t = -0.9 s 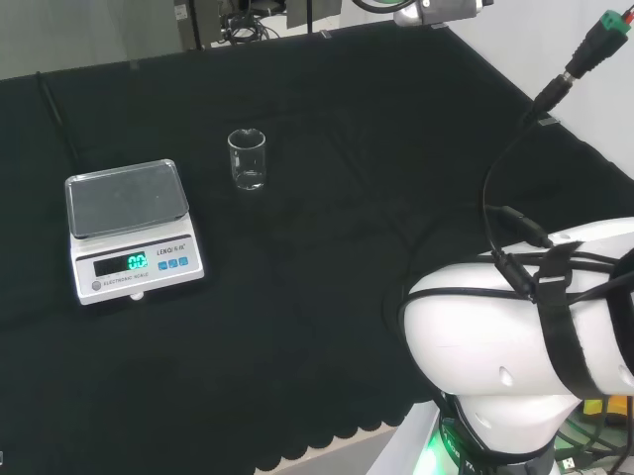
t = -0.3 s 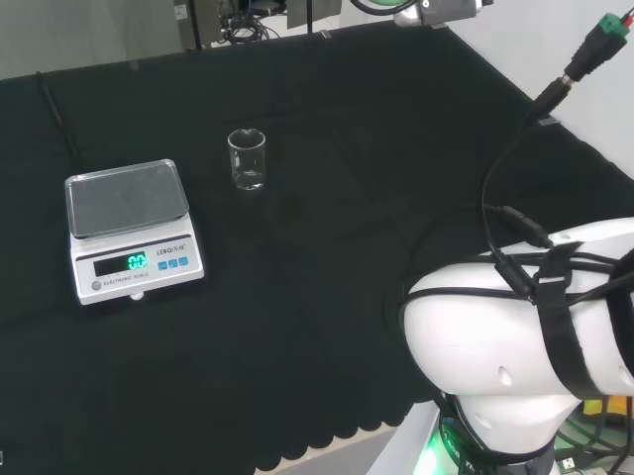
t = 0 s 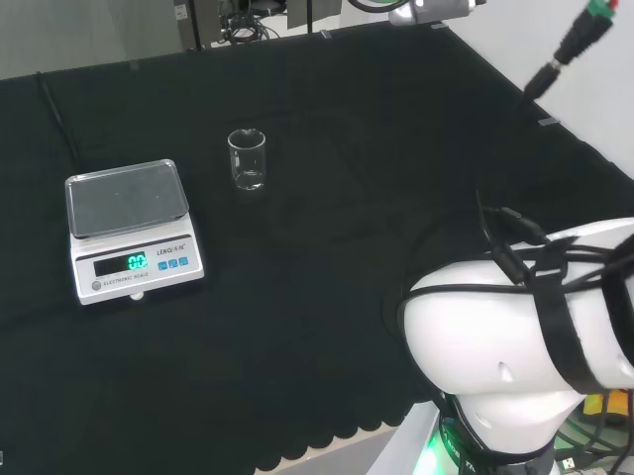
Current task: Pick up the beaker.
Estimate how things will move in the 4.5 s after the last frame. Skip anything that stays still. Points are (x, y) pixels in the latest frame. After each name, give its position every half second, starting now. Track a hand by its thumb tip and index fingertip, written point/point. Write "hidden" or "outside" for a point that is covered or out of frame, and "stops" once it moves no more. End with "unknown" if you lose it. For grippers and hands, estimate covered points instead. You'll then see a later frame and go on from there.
white robot hand: outside (229, 32)/(295, 20) (219, 54)/(285, 41) (212, 71)/(277, 59) (215, 104)/(274, 90) (216, 124)/(272, 108) (215, 139)/(270, 121) (215, 154)/(267, 135) (230, 172)/(267, 146) (232, 184)/(261, 156)

